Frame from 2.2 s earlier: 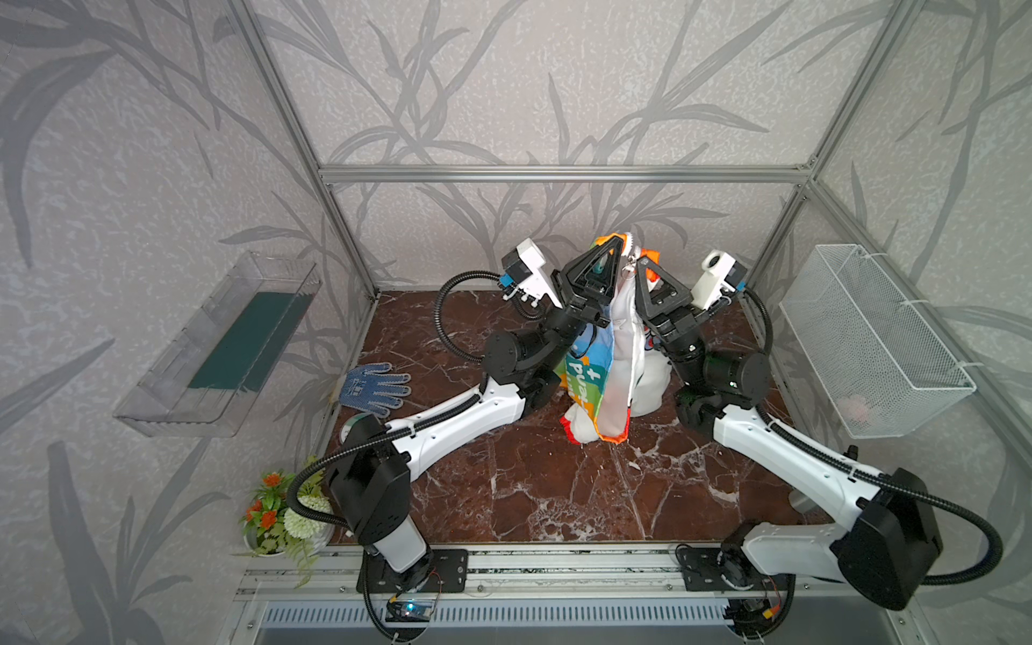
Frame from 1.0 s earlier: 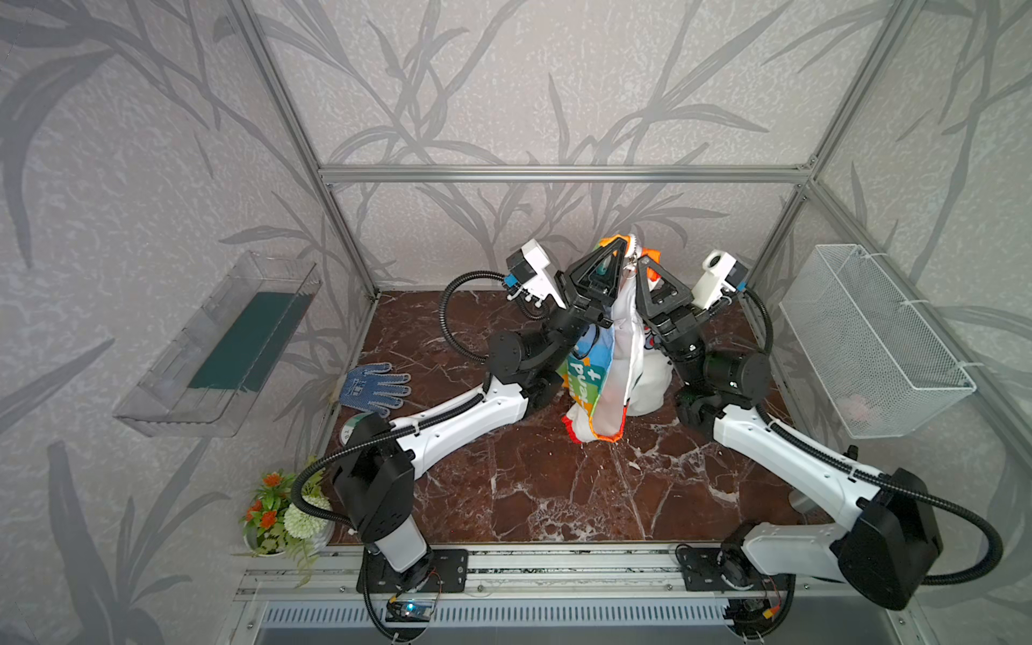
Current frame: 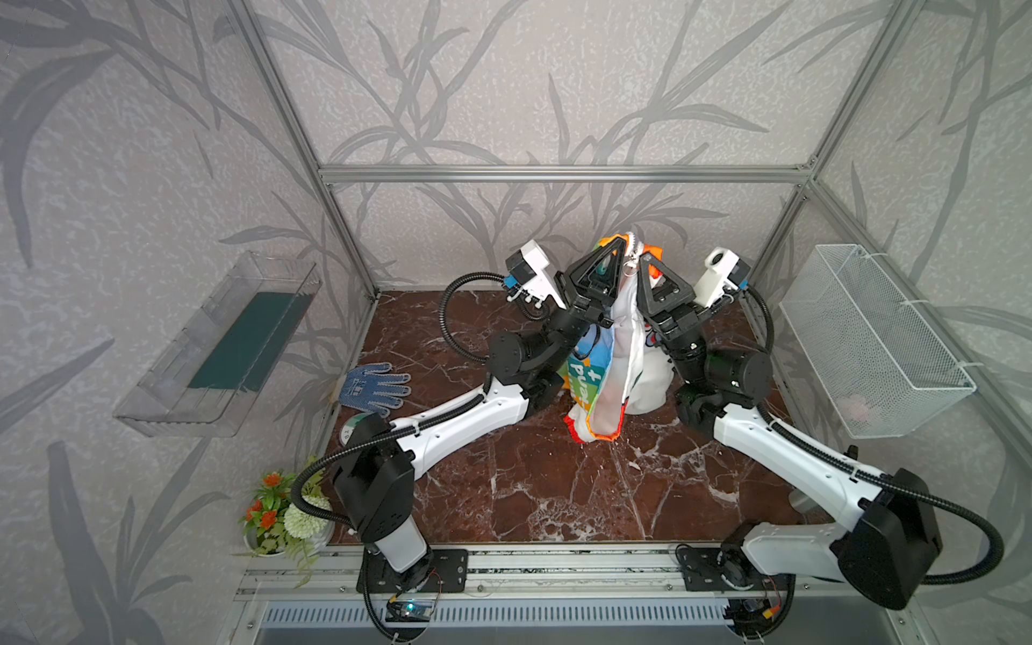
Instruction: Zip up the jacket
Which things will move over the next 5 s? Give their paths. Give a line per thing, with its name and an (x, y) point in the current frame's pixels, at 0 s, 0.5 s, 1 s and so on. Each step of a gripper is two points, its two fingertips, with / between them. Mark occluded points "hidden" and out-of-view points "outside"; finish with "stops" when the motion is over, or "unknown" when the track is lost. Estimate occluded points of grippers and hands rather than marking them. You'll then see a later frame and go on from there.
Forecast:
rainbow and white jacket: (614, 348) (614, 348) (614, 350) (609, 366) (597, 384) (595, 387) stops
robot's left gripper: (622, 240)/(623, 240) (622, 242)/(622, 242) (619, 252)/(620, 252) (621, 276)/(621, 276) (622, 310)/(622, 310) (623, 318)/(623, 319) stops
robot's right gripper: (644, 254)/(643, 253) (643, 251)/(642, 251) (643, 250)/(642, 250) (634, 275)/(634, 275) (631, 312)/(631, 312) (636, 320)/(631, 325) (648, 330)/(639, 344) (630, 339)/(626, 350) (628, 334)/(624, 342) (627, 334)/(626, 337) (633, 335)/(632, 335)

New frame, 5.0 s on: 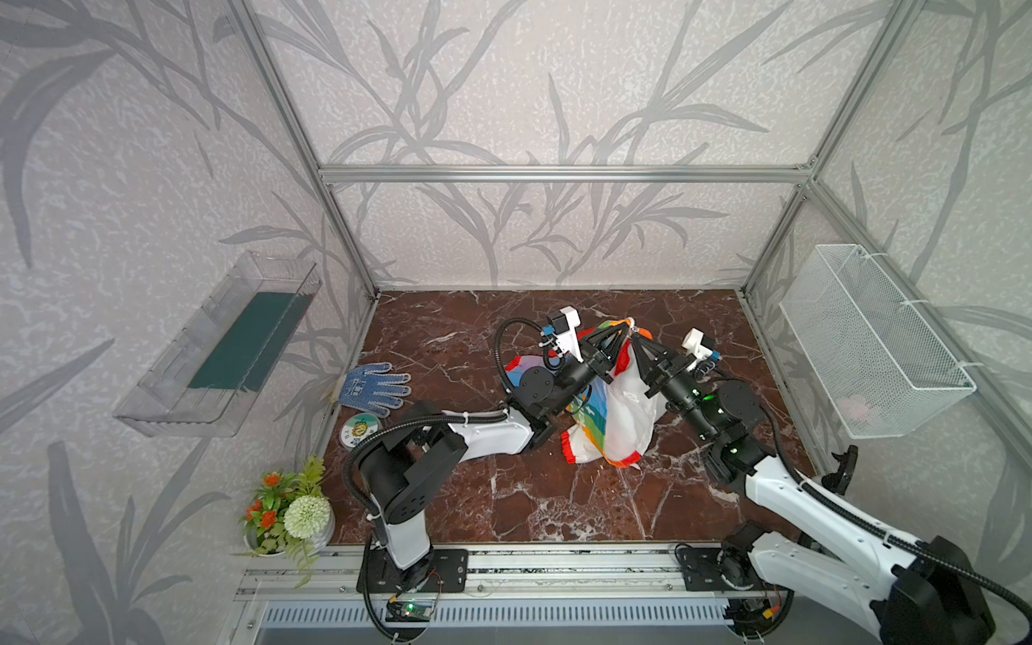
rainbow and white jacket: (597, 393) (594, 396) (593, 397) (593, 397) (597, 396) (598, 395) (598, 395) (596, 405) (569, 406) (556, 405) (556, 405)
robot's left gripper: (626, 325)/(626, 325) (621, 345)/(622, 345) (605, 362)/(605, 363) (597, 360)/(614, 368) (544, 343)/(571, 346) (518, 365)/(545, 359) (513, 385)/(537, 374) (524, 375)/(545, 364) (483, 359)/(505, 345) (496, 421)/(515, 403) (505, 437)/(520, 418)
robot's right gripper: (634, 335)/(633, 335) (636, 346)/(636, 346) (634, 350)/(633, 350) (632, 355)/(631, 356) (629, 378)/(626, 401) (630, 392)/(656, 419) (602, 373)/(637, 377) (614, 398)/(643, 414) (572, 397)/(586, 427) (597, 396)/(631, 415) (574, 404)/(611, 407)

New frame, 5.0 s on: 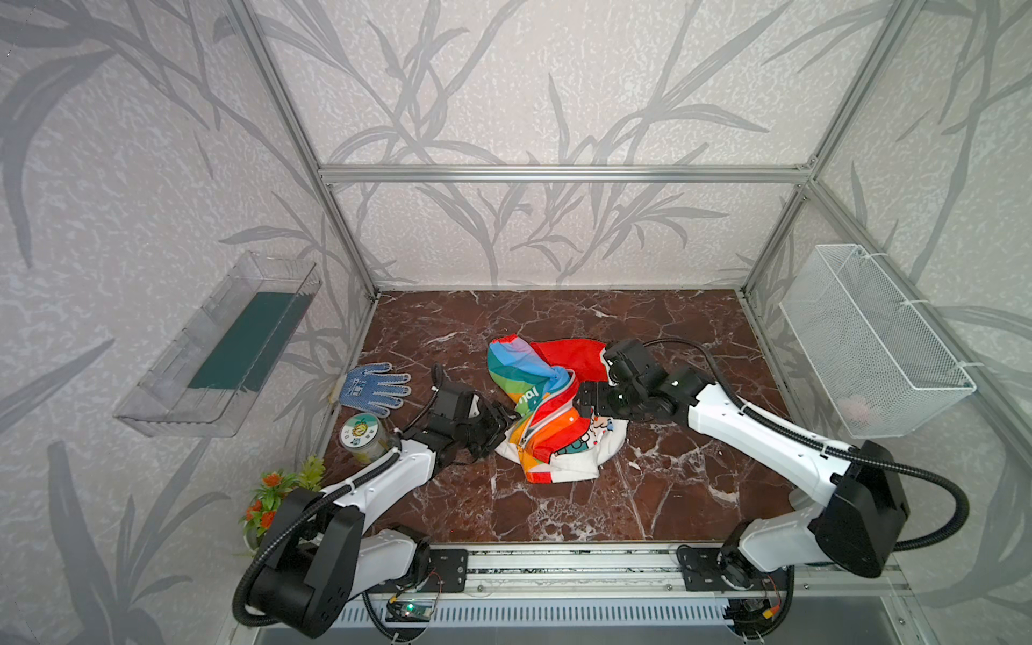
robot's left gripper: (505, 436)/(520, 417) (509, 437)/(521, 421) (516, 431)/(522, 424) (520, 417)/(520, 417) (529, 389)/(529, 389) stops
robot's right gripper: (573, 404)/(610, 407) (571, 400)/(605, 404) (573, 402)/(607, 408) (571, 420)/(603, 409) (555, 437)/(571, 416) (535, 469)/(545, 445) (515, 432)/(526, 415) (526, 413)/(541, 397) (532, 410)/(551, 393) stops

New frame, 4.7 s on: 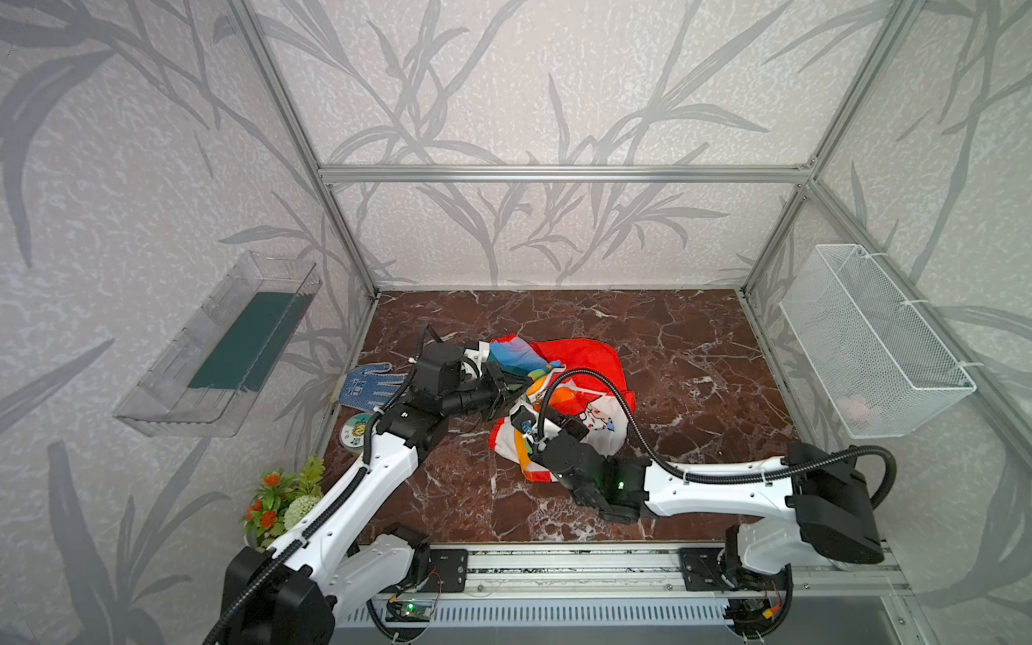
robot's right gripper: (532, 413)/(544, 401) (534, 412)/(546, 401) (530, 418)/(542, 405) (527, 410)/(538, 399) (532, 404)/(539, 398) (548, 400)/(552, 396) (563, 398)/(573, 392) (537, 414)/(546, 410) (533, 420)/(544, 415) (527, 423)/(540, 418) (524, 420)/(533, 417)

